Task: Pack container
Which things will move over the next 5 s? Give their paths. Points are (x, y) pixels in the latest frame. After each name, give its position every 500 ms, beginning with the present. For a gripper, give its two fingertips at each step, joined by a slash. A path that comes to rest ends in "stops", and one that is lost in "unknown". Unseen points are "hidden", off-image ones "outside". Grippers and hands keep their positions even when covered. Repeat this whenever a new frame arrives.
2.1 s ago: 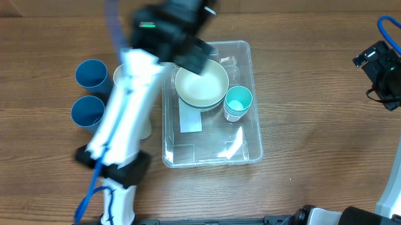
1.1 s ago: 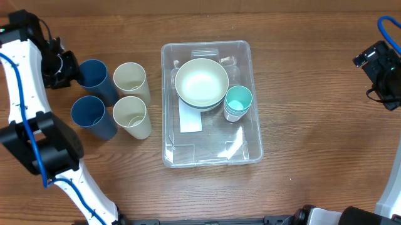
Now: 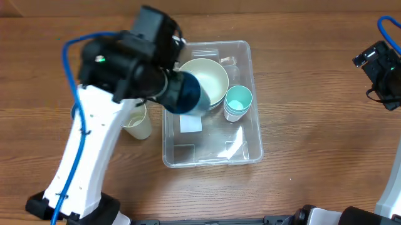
blue cup: (187, 94) (201, 116) (211, 120) (211, 117) (212, 118) (211, 117) (212, 118) (219, 123) (218, 125) (221, 124) (222, 125)
blue cup: (93, 117) (93, 117) (93, 117) (93, 117) (94, 117) (94, 105) (180, 79) (218, 102) (216, 117) (223, 119) (223, 120)
robot's left gripper: (168, 90)/(168, 90) (195, 108)/(196, 108) (181, 96)/(211, 110) (62, 78)/(106, 70) (65, 129)/(86, 116) (46, 107)/(46, 107) (180, 77)/(181, 77) (204, 89)/(204, 89) (193, 95)/(202, 100) (113, 62)/(140, 62) (103, 84)/(124, 78)

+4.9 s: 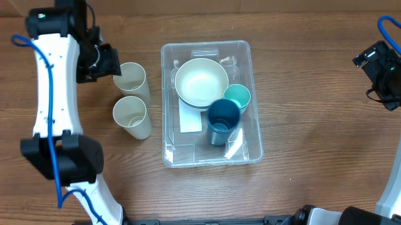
cream cup: (132, 83) (131, 76) (125, 46) (184, 89) (195, 137) (185, 146) (182, 146) (187, 136) (192, 123) (190, 117) (191, 115)
robot's left gripper: (98, 79)/(120, 73) (118, 82)/(119, 81) (106, 40)/(106, 40) (160, 87)/(160, 87) (172, 112)/(178, 113) (172, 112)/(179, 114) (174, 132)/(185, 136) (181, 139)/(188, 141) (174, 115)/(190, 119) (89, 100)/(116, 94) (116, 120)/(128, 118)

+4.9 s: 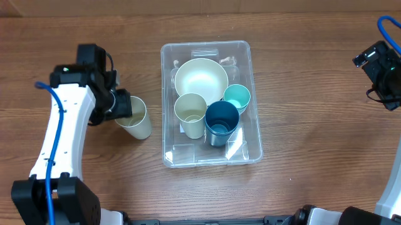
cream cup: (132, 117) (152, 111) (173, 104) (187, 104) (191, 111) stops
robot's left gripper: (112, 117)/(130, 114) (111, 98)/(111, 98) (159, 87)/(159, 87) (174, 99)/(187, 103) (148, 79)/(186, 86) (27, 90)/(74, 70) stops
robot's right gripper: (361, 59)/(384, 89) (361, 59)/(384, 89) (361, 59)/(384, 89) (361, 59)/(384, 89) (361, 59)/(384, 89) (361, 59)/(384, 89) (361, 59)/(384, 89) (339, 43)/(379, 65) (303, 117)/(340, 124) (283, 145)/(314, 150) (281, 144)/(311, 148)

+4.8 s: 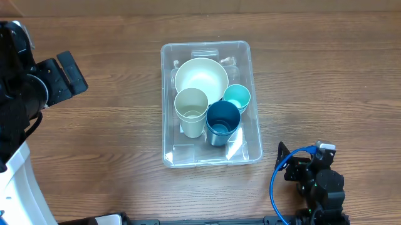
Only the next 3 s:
robot's left gripper: (29, 89)/(75, 69) (29, 89)/(75, 69) (18, 102)/(74, 91) (92, 130)/(129, 130) (107, 140)/(140, 141) stops

